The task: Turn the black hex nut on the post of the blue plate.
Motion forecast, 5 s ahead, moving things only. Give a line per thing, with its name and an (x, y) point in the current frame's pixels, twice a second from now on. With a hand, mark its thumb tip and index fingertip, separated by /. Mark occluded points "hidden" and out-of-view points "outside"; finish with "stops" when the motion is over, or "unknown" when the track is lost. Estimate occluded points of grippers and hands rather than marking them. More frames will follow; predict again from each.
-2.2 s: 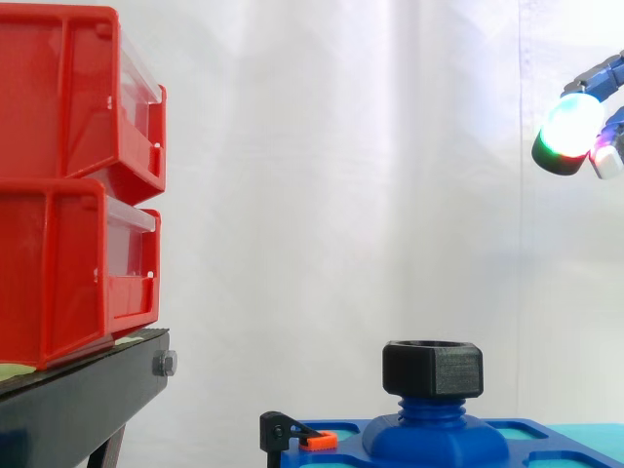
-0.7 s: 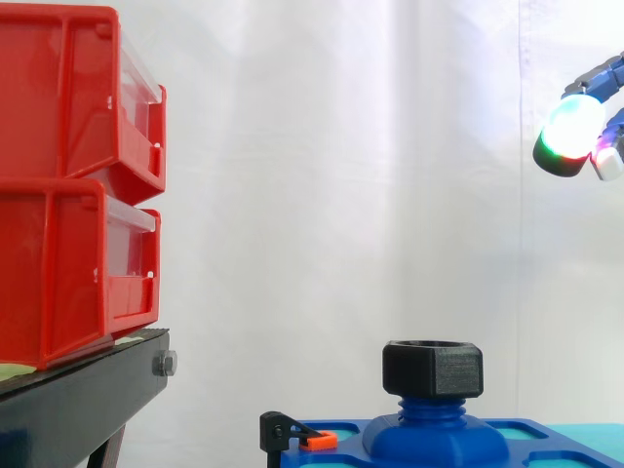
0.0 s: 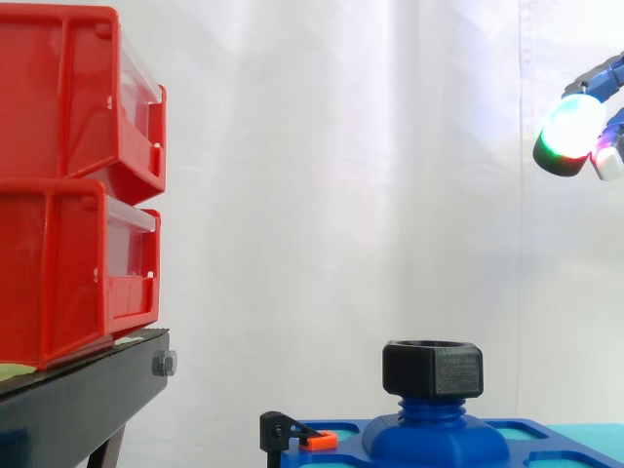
five-fingered robot hand: (622, 0)/(557, 161) (622, 0)/(559, 163) (622, 0)/(561, 165) (613, 0)/(535, 142) (543, 43)/(461, 189) (514, 18)/(393, 177) (498, 0)/(359, 176) (464, 76)/(333, 222) (448, 160)/(321, 266) (451, 216)/(326, 294) (459, 248)/(333, 316)

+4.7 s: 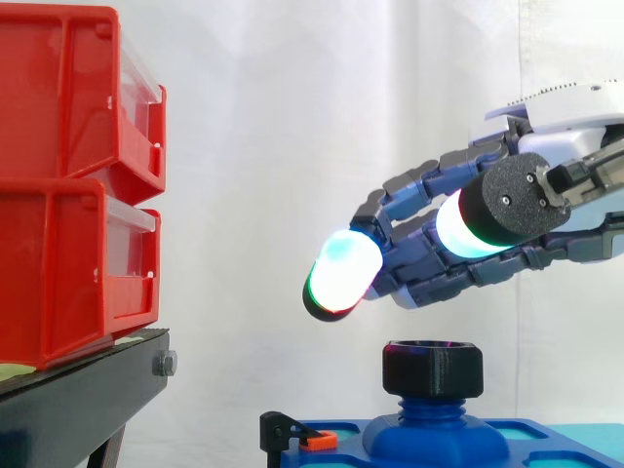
five-fingered robot hand: (452, 238)/(328, 305) (463, 256)/(337, 323) (471, 265)/(345, 338) (461, 258)/(340, 329) (454, 252)/(339, 326) (451, 246)/(344, 332) (449, 243)/(345, 333) (447, 240)/(345, 333) (448, 238)/(343, 333) (432, 255)/(329, 351) (422, 259)/(320, 362)

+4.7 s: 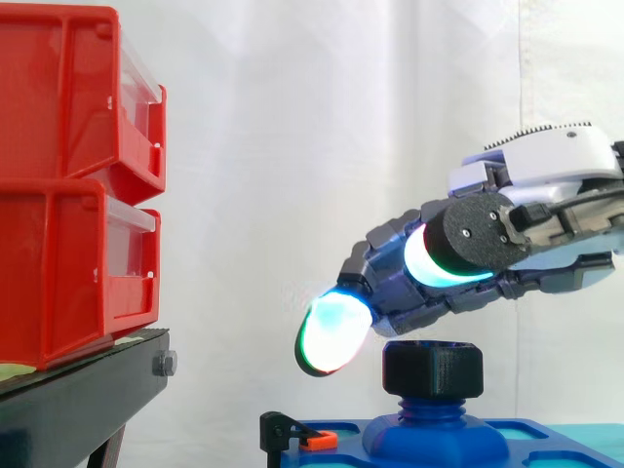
five-fingered robot hand: (420, 267)/(320, 363) (422, 254)/(320, 362) (427, 245)/(324, 364) (439, 254)/(338, 376) (447, 258)/(346, 376) (452, 255)/(350, 370) (460, 255)/(356, 368) (468, 255)/(363, 366) (476, 248)/(365, 361) (490, 255)/(373, 363) (497, 258)/(375, 361)

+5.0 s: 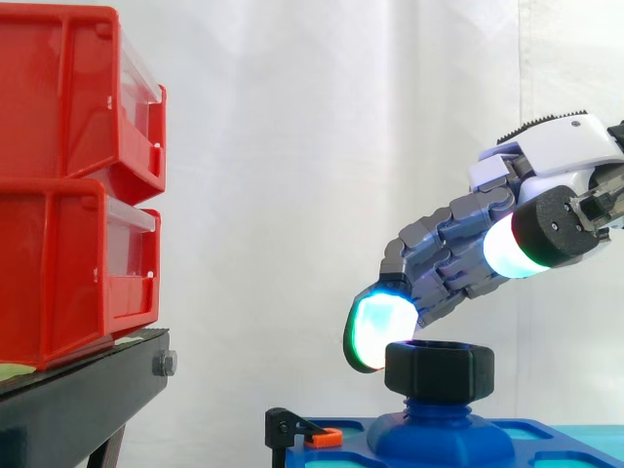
five-fingered robot hand: (497, 258)/(375, 361) (520, 240)/(408, 349) (543, 222)/(441, 338) (530, 141)/(433, 268) (474, 104)/(379, 243) (428, 171)/(335, 312) (422, 205)/(326, 342) (426, 231)/(327, 363) (426, 238)/(328, 368) (432, 241)/(336, 370) (443, 247)/(344, 372)

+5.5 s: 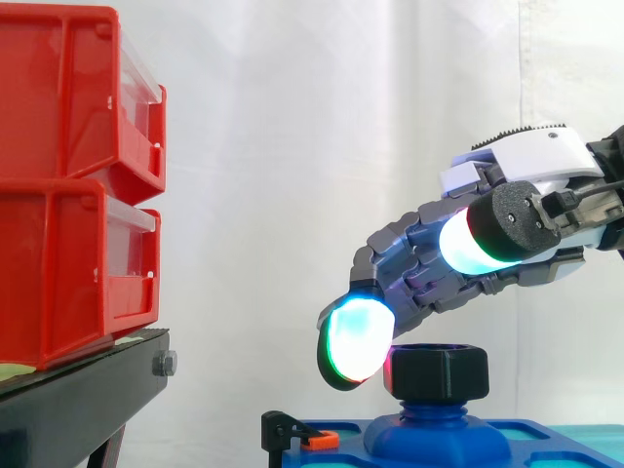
five-fingered robot hand: (454, 254)/(351, 373) (464, 251)/(357, 369) (470, 251)/(365, 366) (476, 250)/(369, 365) (498, 241)/(375, 360) (525, 234)/(398, 353) (552, 227)/(420, 346) (566, 179)/(453, 309) (526, 115)/(417, 254) (473, 142)/(358, 276) (446, 233)/(315, 343)

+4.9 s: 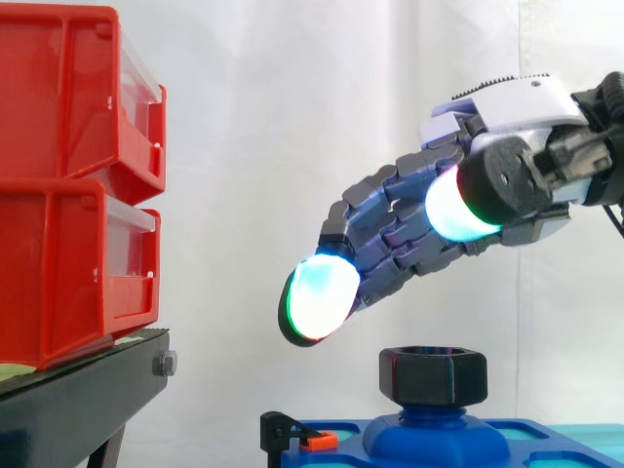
five-fingered robot hand: (441, 218)/(312, 331) (467, 291)/(327, 388) (457, 270)/(339, 400) (467, 266)/(347, 394) (475, 260)/(354, 387) (477, 246)/(356, 371) (473, 216)/(354, 345) (462, 185)/(342, 323) (456, 209)/(335, 352) (454, 208)/(337, 362) (457, 212)/(341, 365)

